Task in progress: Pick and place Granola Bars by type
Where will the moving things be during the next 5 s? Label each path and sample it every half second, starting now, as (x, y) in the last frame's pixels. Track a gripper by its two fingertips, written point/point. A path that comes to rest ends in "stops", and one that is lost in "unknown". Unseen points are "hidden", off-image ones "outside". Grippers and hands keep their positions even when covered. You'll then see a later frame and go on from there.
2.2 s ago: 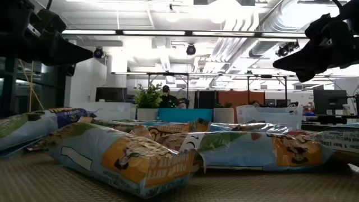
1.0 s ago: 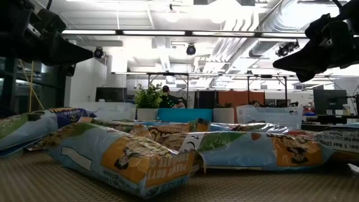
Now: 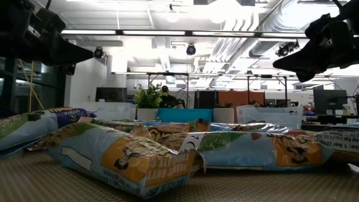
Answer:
right gripper: (273, 63)/(273, 66) (273, 63)/(273, 66) (270, 24)/(270, 26) (244, 23)/(245, 27) (213, 41)/(217, 49) (184, 60)/(189, 71) (167, 82)/(173, 94) (164, 111)/(170, 117) (159, 114)/(170, 118) (155, 120)/(166, 124) (150, 127)/(162, 131)

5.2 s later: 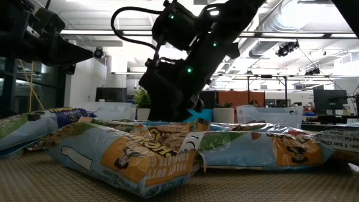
blue and orange granola bar: (164, 126) (164, 126) (164, 126) (162, 110) (158, 55) (157, 8) hidden hidden hidden (257, 42) (261, 79)
right gripper: (148, 130)/(160, 134) (150, 130)/(160, 133) (152, 129)/(160, 132) (148, 113)/(153, 116) (135, 53)/(139, 56) (128, 0)/(131, 0) outside outside outside (250, 43)/(252, 45) (255, 84)/(256, 87)

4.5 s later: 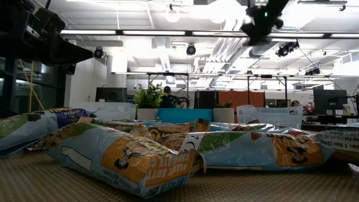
blue and orange granola bar: (257, 42) (261, 79) (266, 88) (266, 92) (268, 107) (268, 110) hidden hidden hidden hidden hidden
right gripper: (250, 43)/(252, 45) (255, 84)/(256, 87) (261, 95)/(262, 97) (260, 99)/(261, 101) (263, 111)/(264, 113) (263, 114)/(265, 117) (265, 112)/(269, 113) (251, 76)/(256, 81) (239, 42)/(244, 49) (234, 20)/(238, 25) (233, 10)/(236, 12)

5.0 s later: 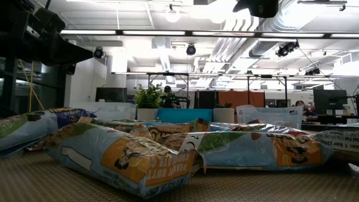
blue and orange granola bar: (222, 131) (222, 131) (222, 131) (222, 131) (222, 131) (222, 131) (223, 131) (226, 131) (209, 108) (174, 70) (171, 19)
right gripper: (233, 10)/(236, 12) (223, 76)/(235, 79) (216, 115)/(233, 119) (211, 120)/(230, 124) (208, 132)/(229, 136) (211, 138)/(233, 142) (216, 139)/(231, 142) (220, 138)/(229, 141) (191, 113)/(200, 113) (152, 68)/(160, 68) (155, 12)/(163, 12)

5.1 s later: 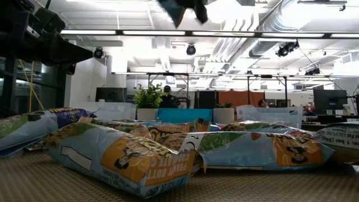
blue and orange granola bar: (173, 8) (216, 3) (232, 34) (247, 66) (260, 92) (262, 97) (264, 102) (256, 108) hidden hidden hidden
right gripper: (158, 0)/(165, 0) outside outside outside (250, 94)/(252, 96) (253, 100)/(254, 102) (255, 105)/(257, 107) (253, 105)/(257, 107) (252, 105)/(257, 107) (245, 92)/(249, 94) (228, 56)/(233, 60)

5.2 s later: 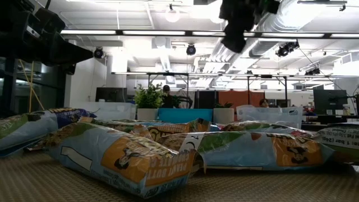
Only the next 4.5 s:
blue and orange granola bar: (248, 150) (248, 150) (248, 150) (248, 150) (248, 150) (248, 150) (248, 150) (248, 150) (246, 149) (219, 109)
right gripper: (221, 42)/(227, 46) (215, 5)/(225, 8) (229, 33)/(253, 24) (244, 64)/(284, 44) (259, 96)/(315, 64) (251, 126)/(301, 117) (241, 155)/(284, 172) (244, 158)/(282, 179) (243, 156)/(267, 174) (217, 111)/(232, 122)

